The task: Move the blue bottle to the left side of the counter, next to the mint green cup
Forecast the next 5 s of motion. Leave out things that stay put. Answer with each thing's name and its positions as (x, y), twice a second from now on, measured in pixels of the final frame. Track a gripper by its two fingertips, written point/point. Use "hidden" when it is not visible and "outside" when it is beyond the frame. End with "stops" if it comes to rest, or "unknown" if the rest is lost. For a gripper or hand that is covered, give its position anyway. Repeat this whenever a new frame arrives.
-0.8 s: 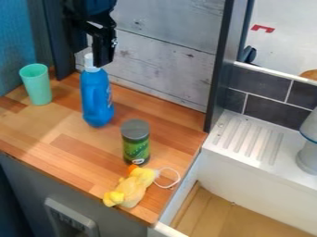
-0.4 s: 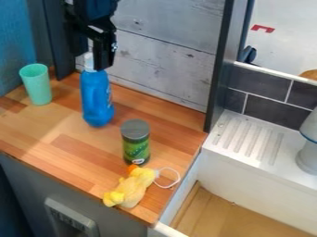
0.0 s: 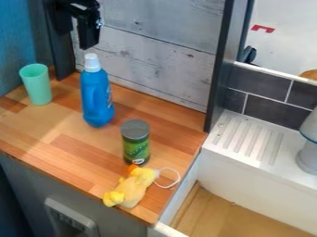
blue bottle with white cap: (97, 93) (97, 93) (96, 92) (97, 93) (56, 79) (27, 83) (12, 101) (11, 99) stops
black robot gripper: (63, 33)/(88, 47) (71, 49)/(94, 62) (77, 57)/(92, 66) (80, 61)/(91, 68) (33, 43)/(44, 49) (5, 46)/(14, 52) (0, 67)/(3, 73) (0, 64)/(1, 70) (0, 59)/(0, 69) (25, 59)/(35, 70) (51, 58)/(70, 71)

